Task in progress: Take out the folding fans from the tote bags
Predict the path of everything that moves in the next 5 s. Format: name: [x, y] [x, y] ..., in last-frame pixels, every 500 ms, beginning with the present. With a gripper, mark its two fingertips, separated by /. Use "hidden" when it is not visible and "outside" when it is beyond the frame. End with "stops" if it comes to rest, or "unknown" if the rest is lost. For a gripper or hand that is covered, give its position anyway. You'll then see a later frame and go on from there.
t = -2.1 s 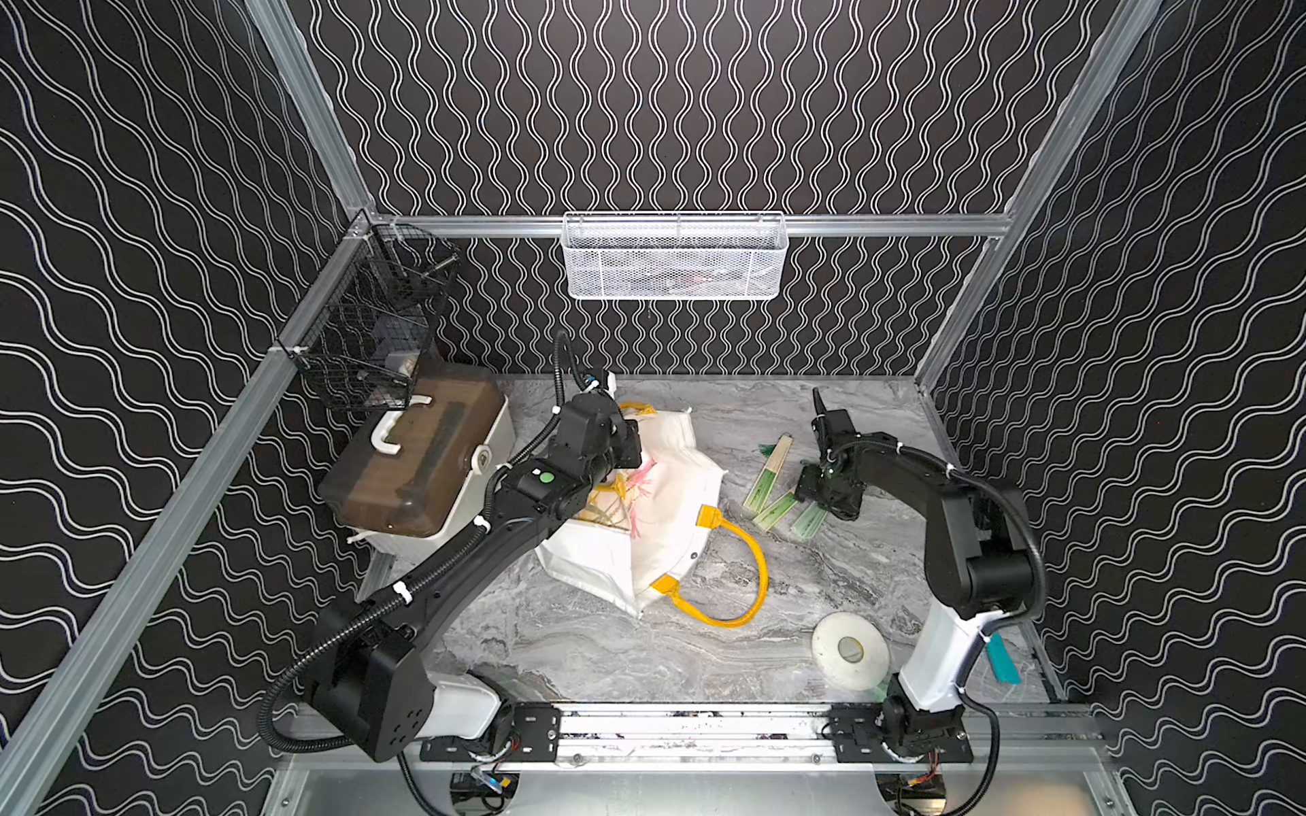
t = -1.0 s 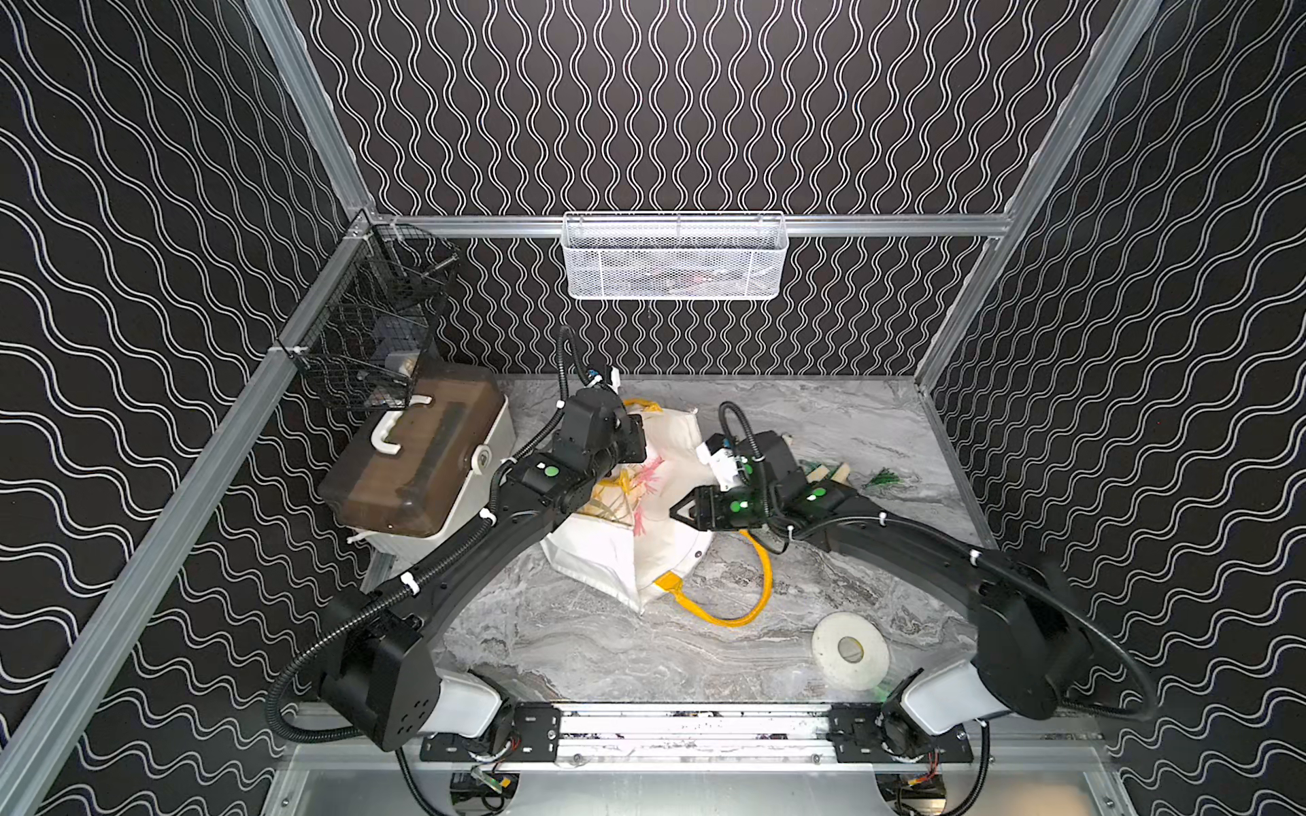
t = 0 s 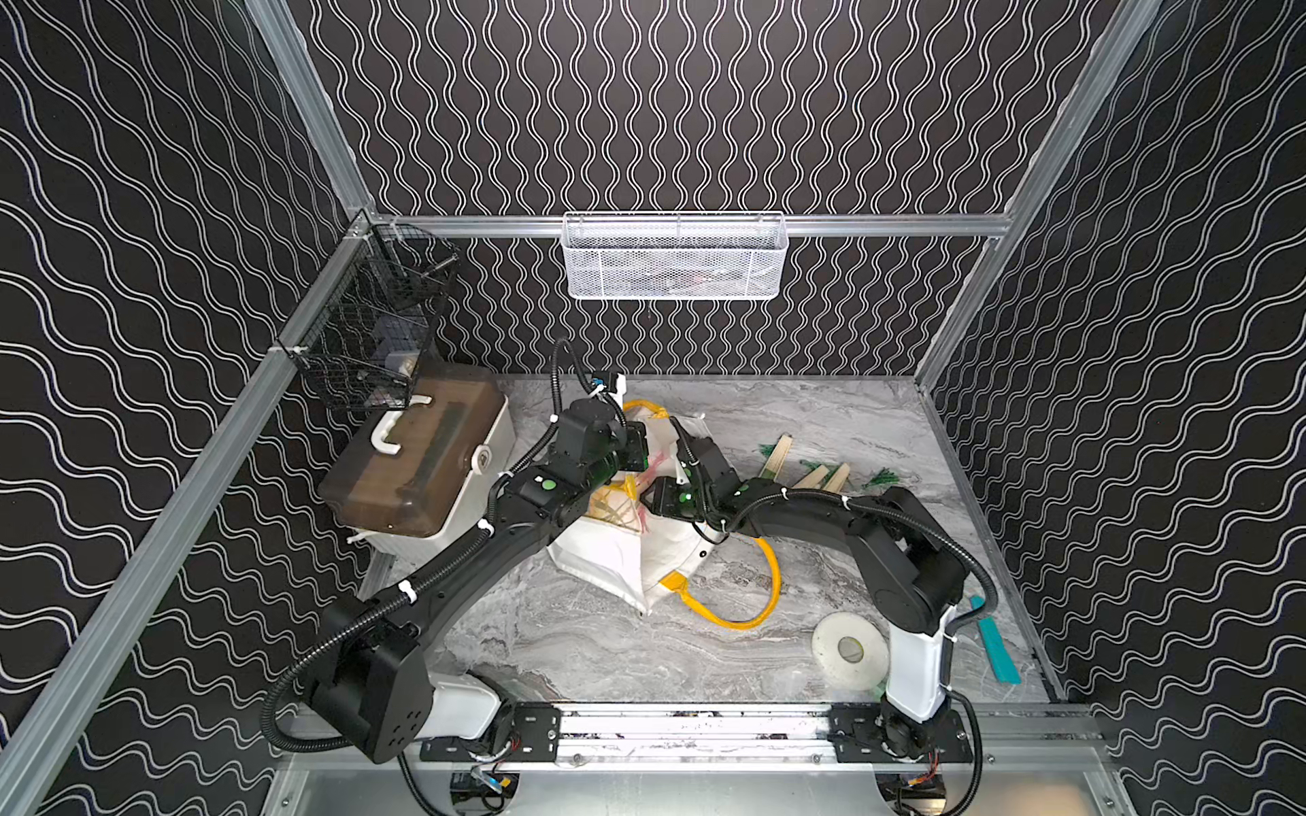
robot's left gripper: [640, 426]/[643, 426] [643, 426]/[645, 426] [645, 427]/[648, 427] [636, 423]/[639, 423] [637, 420]/[640, 420] [642, 423]/[645, 424] [647, 440]/[649, 441] [656, 440]/[658, 442] [659, 447]/[661, 448] [669, 459]/[670, 460] [667, 455]/[668, 457]
robot's right gripper: [642, 498]/[660, 502] [624, 497]/[645, 504] [618, 497]/[635, 503] [631, 492]/[642, 497] [633, 490]/[650, 493] [650, 505]/[669, 496] [655, 497]/[674, 488] [659, 533]/[671, 516] [647, 545]/[656, 524] [633, 529]/[638, 513] [641, 502]/[644, 495]

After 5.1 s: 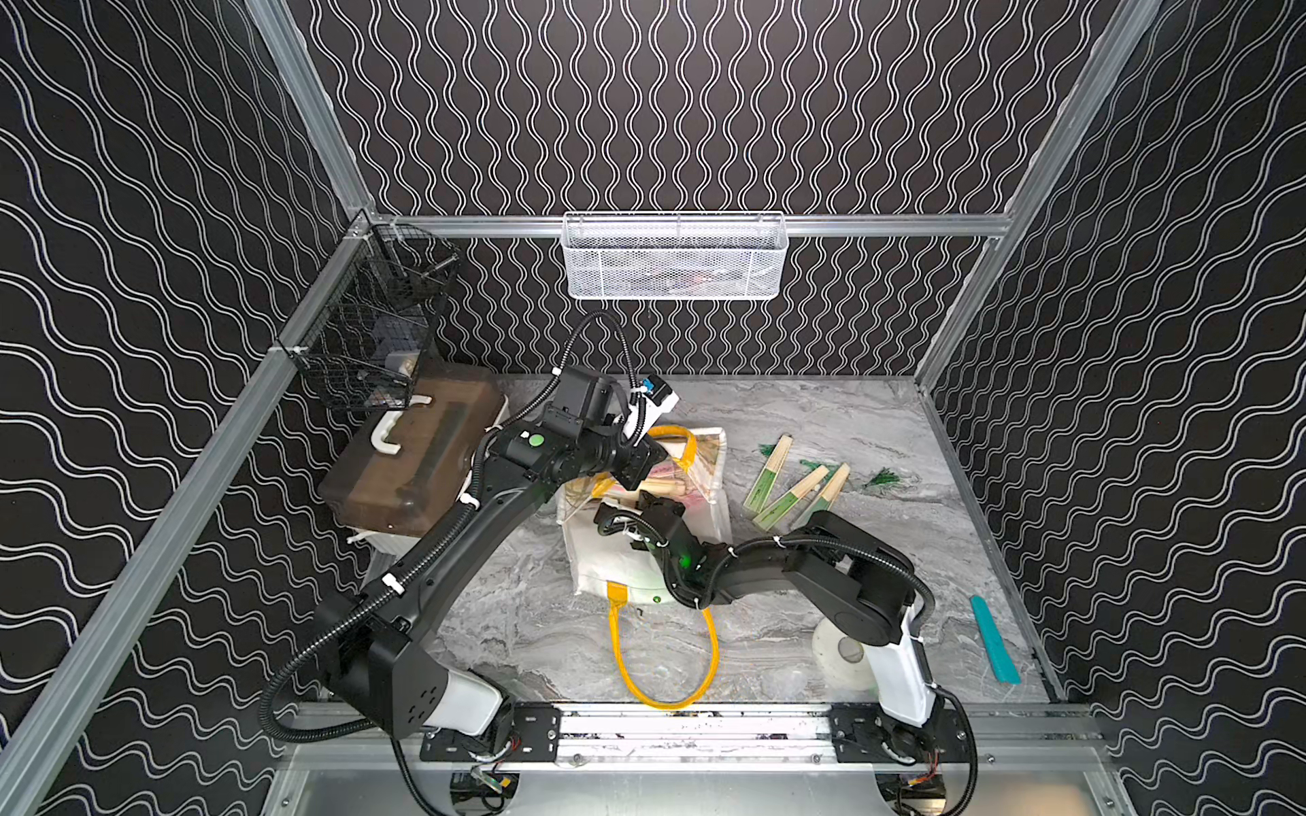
white tote bag with yellow handles: [647, 526] [647, 526] [641, 520] [624, 507] [613, 493] stops
pink folding fan: [641, 504] [635, 508] [631, 514] [625, 516] [634, 501] [663, 425] [662, 413] [648, 427] [639, 435] [635, 461] [648, 454]
pink folding fan: [647, 492] [643, 494] [635, 498] [614, 494] [608, 484] [610, 487] [612, 489] [617, 490] [621, 487] [630, 490] [635, 489]
robot's left gripper: [665, 454]/[667, 456] [660, 441]/[662, 443] [639, 424]/[642, 425] [609, 414]/[612, 415] [595, 404]/[597, 404] [591, 412]/[593, 412] [599, 414]/[601, 414] [612, 414]/[614, 415] [621, 421]/[623, 421] stops
robot's right gripper: [641, 498]/[644, 492] [646, 505]/[648, 502] [656, 511]/[658, 509] [664, 493]/[666, 490] [672, 493]/[674, 491] [678, 460]/[681, 458] [679, 441]/[682, 440] [654, 473]/[656, 472] [643, 449]/[649, 448] [636, 435]/[644, 433] [648, 423]/[650, 422]

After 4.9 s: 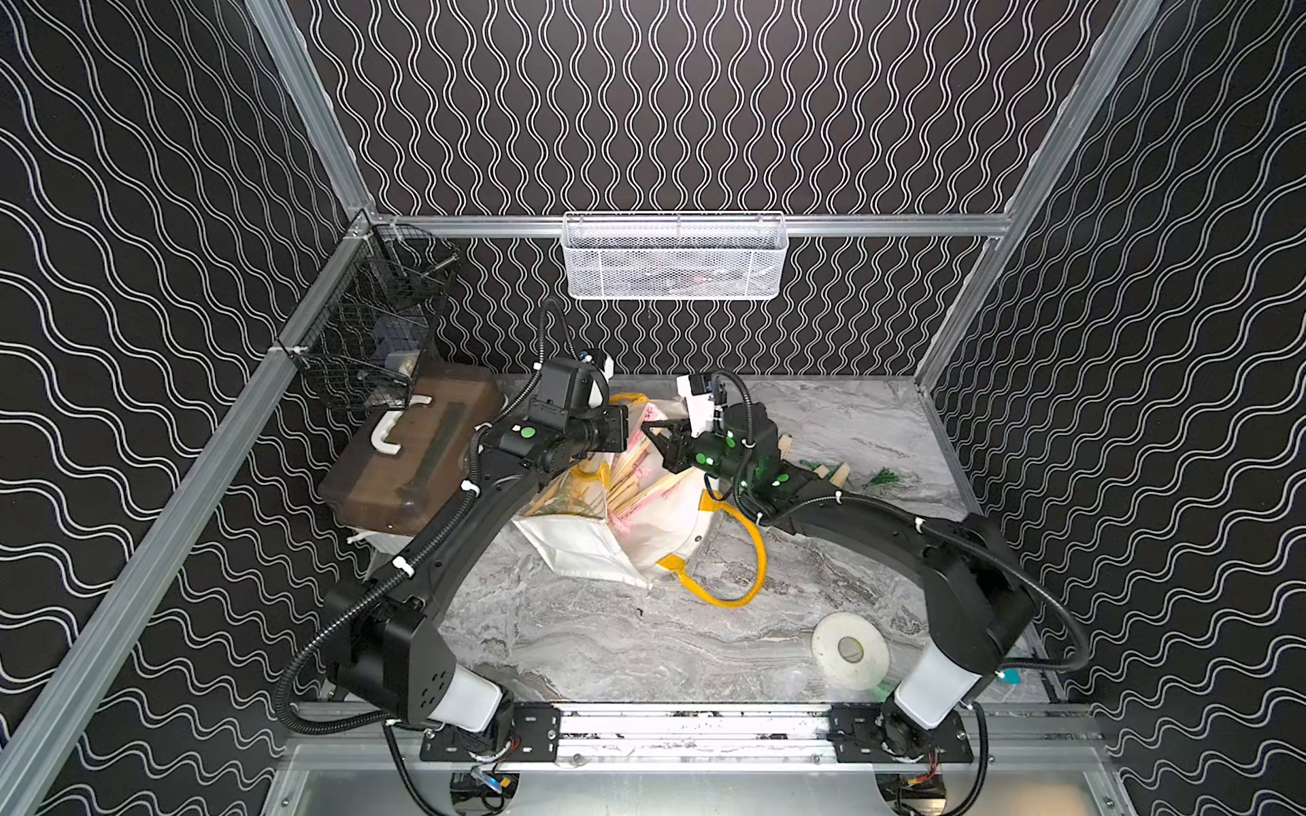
pink folding fan: [635, 461] [702, 424] [767, 387] [788, 379] [749, 430] [729, 457] [728, 474] [733, 479] [733, 475] [733, 475] hidden
robot's left gripper: [623, 423]/[626, 423] [594, 413]/[597, 413] [581, 413]/[584, 413] [564, 414]/[567, 414] [571, 414]/[574, 414] [574, 415]/[577, 415] [576, 418]/[579, 418] [579, 419]/[581, 419] [584, 422]/[587, 422] stops
robot's right gripper: [643, 426]/[645, 425] [711, 401]/[714, 401] [793, 363]/[795, 363] [798, 353]/[801, 353] [759, 404]/[761, 404] [737, 429]/[738, 430] [737, 443]/[742, 447] [739, 437]/[753, 445] [738, 421]/[755, 425] [684, 469]/[698, 469] [665, 496]/[680, 497]

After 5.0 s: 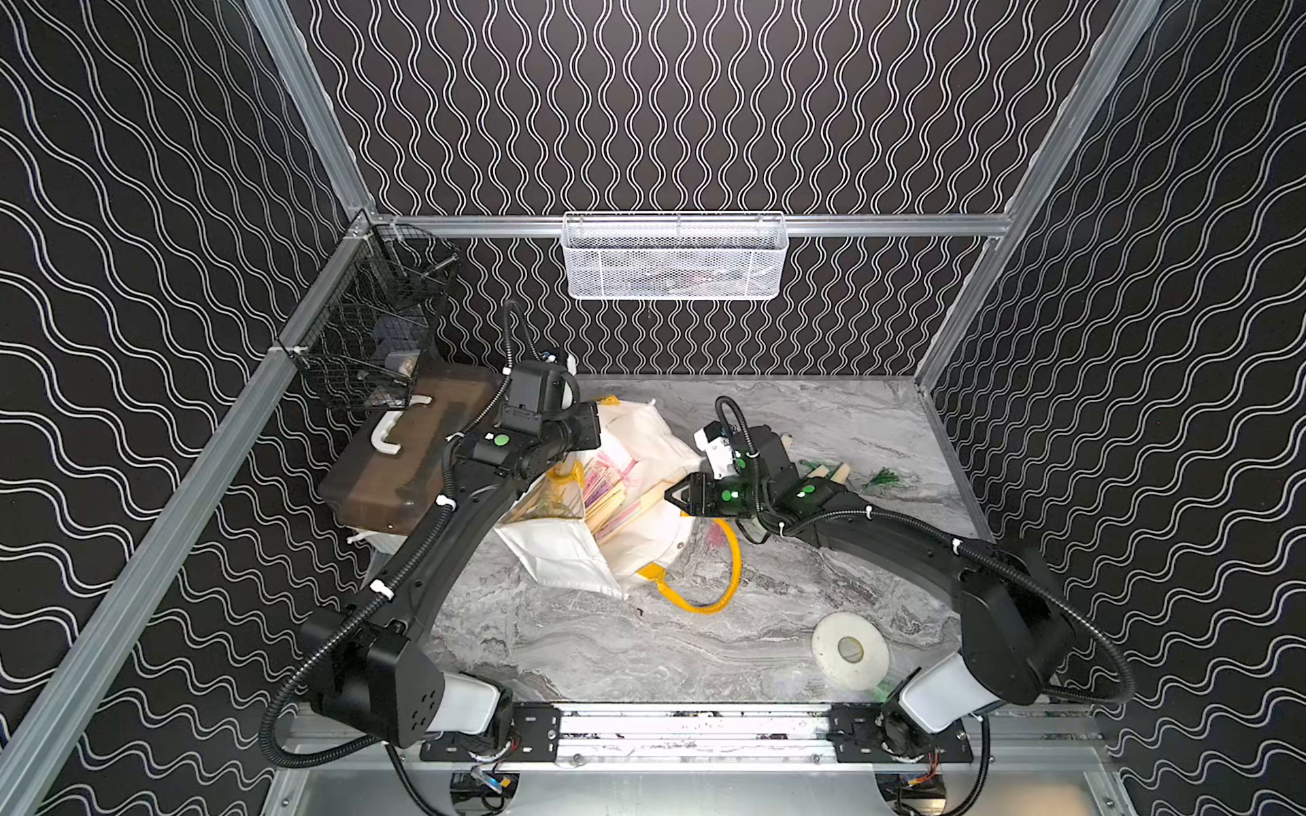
pink folding fan: [635, 504] [631, 500] [629, 498] [627, 497] [631, 482] [678, 438] [736, 395] [733, 423] [714, 447] [713, 469] [714, 477]
robot's right gripper: [665, 496]/[680, 497] [658, 490]/[676, 494] [651, 470]/[664, 475] [648, 475]/[653, 477] [648, 469]/[650, 470] [675, 422]/[676, 423] [756, 366]/[757, 367] [745, 405]/[746, 407] [715, 431]/[717, 432] [716, 450]/[721, 452] [716, 450]/[728, 454]

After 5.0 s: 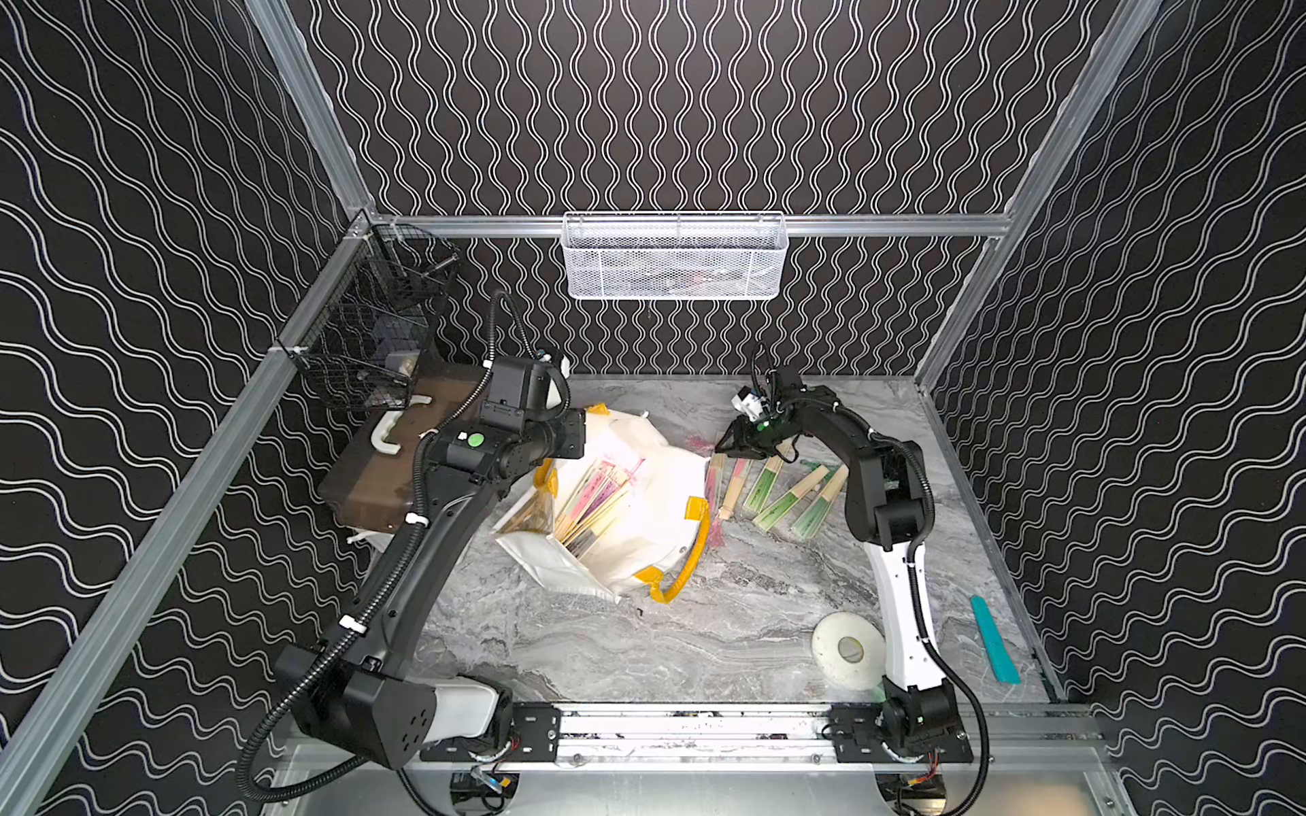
white tote bag with yellow handles: [608, 504] [608, 504] [609, 508] [613, 513] [616, 518] [626, 533] [633, 532] [618, 511] [590, 506] [584, 503] [594, 501]
cream bamboo folding fan: [596, 514] [596, 514] [602, 519] [612, 524] [620, 519] [625, 526] [630, 525] hidden hidden hidden hidden
robot's left gripper: [574, 425]/[577, 425] [576, 425]/[579, 425] [593, 435]/[596, 435] [615, 430]/[617, 430] [616, 435]/[618, 435] [633, 455]/[636, 456] [631, 443]/[634, 443] [624, 431]/[627, 431] [607, 434]/[610, 435] [600, 422]/[603, 422] [604, 417]/[607, 417]
robot's right gripper: [716, 450]/[728, 454] [729, 434]/[741, 438] [713, 439]/[726, 440] [632, 499]/[645, 493] [631, 525]/[647, 520] [651, 522]/[670, 517] [651, 510]/[669, 504] [644, 488]/[665, 482] [621, 519]/[641, 516] stops

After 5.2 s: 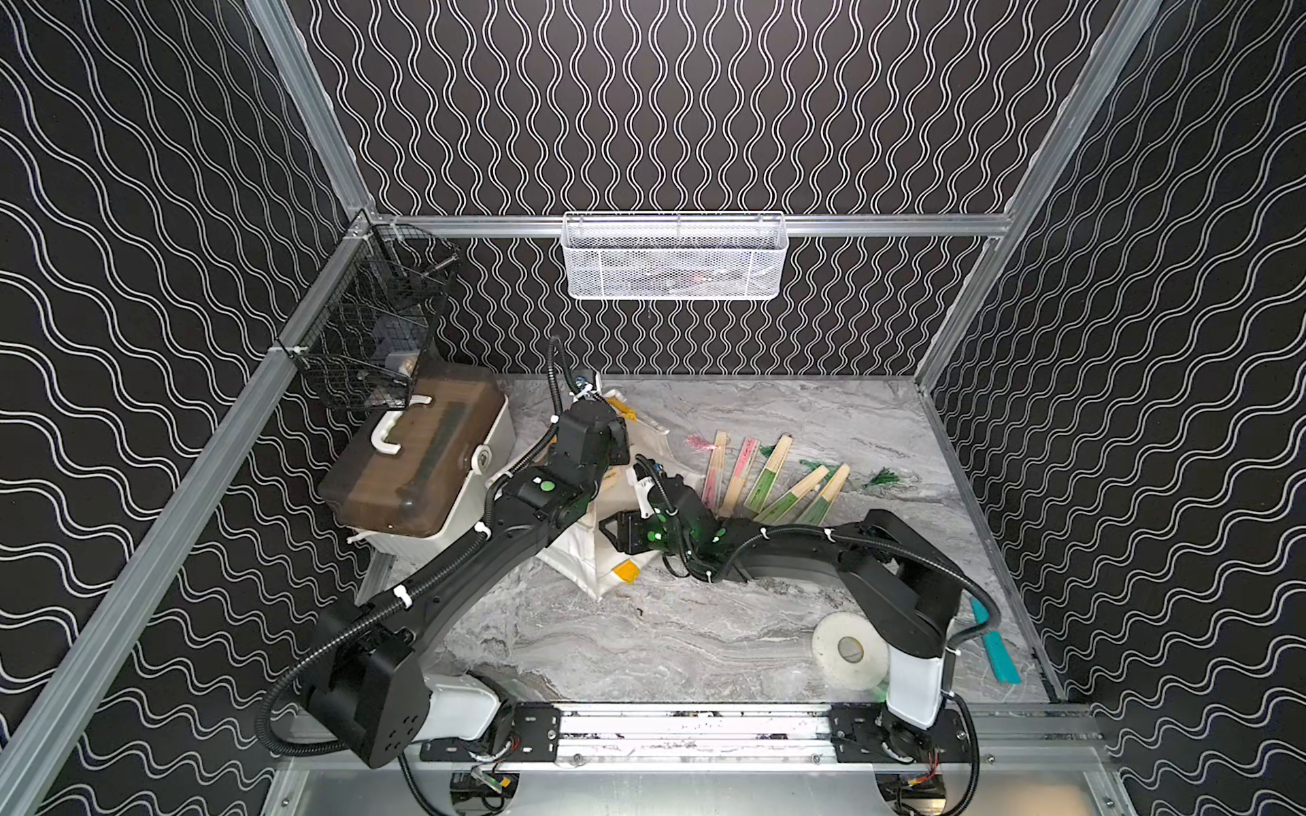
cream bamboo folding fan: hidden hidden [601, 498] [600, 496] hidden hidden [596, 502] [603, 496] [610, 490] [654, 459] [720, 421]
robot's left gripper: [603, 418]/[606, 418] [597, 421]/[600, 421] [598, 417]/[601, 416] [598, 426]/[601, 426] [608, 442]/[611, 442] [603, 462]/[605, 461] [599, 453]/[601, 452] [586, 436]/[588, 436] [576, 433]/[579, 432] [556, 433]/[559, 433] [556, 433]/[558, 432]
robot's right gripper: [601, 524]/[621, 521] [586, 511]/[606, 511] [589, 514]/[610, 519] [583, 497]/[602, 510] [583, 497]/[599, 509] [592, 503]/[602, 509] [593, 503]/[601, 507] [593, 503]/[602, 503] [613, 486]/[622, 484] [662, 450]/[672, 449] [726, 411]/[737, 412]

